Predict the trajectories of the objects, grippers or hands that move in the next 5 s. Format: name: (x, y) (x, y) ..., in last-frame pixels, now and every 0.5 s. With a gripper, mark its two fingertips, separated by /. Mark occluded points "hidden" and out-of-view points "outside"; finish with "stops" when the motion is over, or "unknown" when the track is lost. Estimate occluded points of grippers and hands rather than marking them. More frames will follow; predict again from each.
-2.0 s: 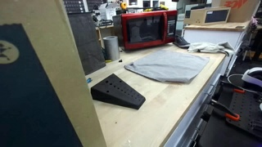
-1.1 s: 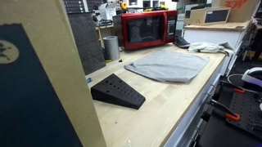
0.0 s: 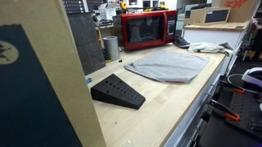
gripper: outside (201, 2)/outside (200, 15)/(187, 13) (196, 22)/(184, 21) (196, 22)/(183, 21) (199, 32)/(186, 31) (212, 40)/(198, 40) (211, 48)/(198, 48) (215, 56)/(201, 56) (211, 59)/(203, 59) (207, 58)/(205, 58)

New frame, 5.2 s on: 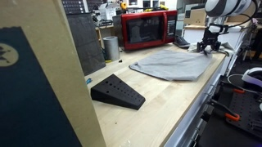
gray towel: (173, 65) (174, 64) (174, 63) (173, 63) (171, 65) (169, 66) stops
gripper: (206, 56)/(205, 56) (201, 48)/(201, 48) (195, 45)/(195, 45) (186, 45)/(186, 45) (180, 49)/(180, 49) (178, 57)/(178, 57) (174, 62)/(174, 62) (174, 69)/(174, 69) (180, 76)/(180, 76) (192, 81)/(192, 81) (190, 75)/(192, 81)

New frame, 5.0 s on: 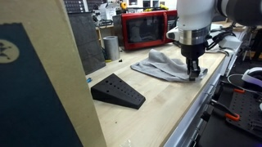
gripper: (190, 75)/(192, 81) (192, 47)/(188, 53) (196, 37)/(186, 38) (194, 37)/(184, 37) (191, 37)/(180, 36) (177, 43)/(165, 43) (168, 48)/(156, 49) (165, 53)/(153, 54) (161, 58)/(149, 60) (159, 61)/(149, 62) (155, 63)/(152, 63)

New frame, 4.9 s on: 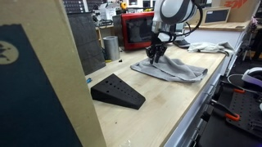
gripper: (156, 62)/(152, 63) (155, 64)/(155, 64) (154, 62)/(152, 63) (158, 60)/(151, 62) (156, 63)/(155, 64) (155, 64)/(155, 64) (156, 64)/(150, 67) (158, 62)/(149, 66) (156, 65)/(152, 67) (154, 63)/(153, 63) (151, 55)/(150, 56)

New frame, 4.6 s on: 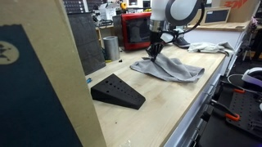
gripper: (153, 61)/(153, 61) (150, 56)/(150, 56) (149, 58)/(149, 58) (148, 57)/(146, 59) (151, 51)/(144, 56) (153, 50)/(144, 56) (151, 53)/(142, 58) (149, 54)/(141, 59) (146, 58)/(142, 60) (143, 59)/(143, 59) (140, 53)/(140, 53)

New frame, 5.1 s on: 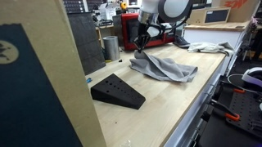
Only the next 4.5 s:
gripper: (140, 52)/(139, 52) (136, 51)/(135, 52) (134, 52)/(131, 53) (140, 42)/(132, 45) (153, 44)/(141, 46) (155, 53)/(143, 54) (150, 56)/(141, 56) (145, 59)/(143, 59) (145, 55)/(144, 55) (154, 42)/(153, 42)

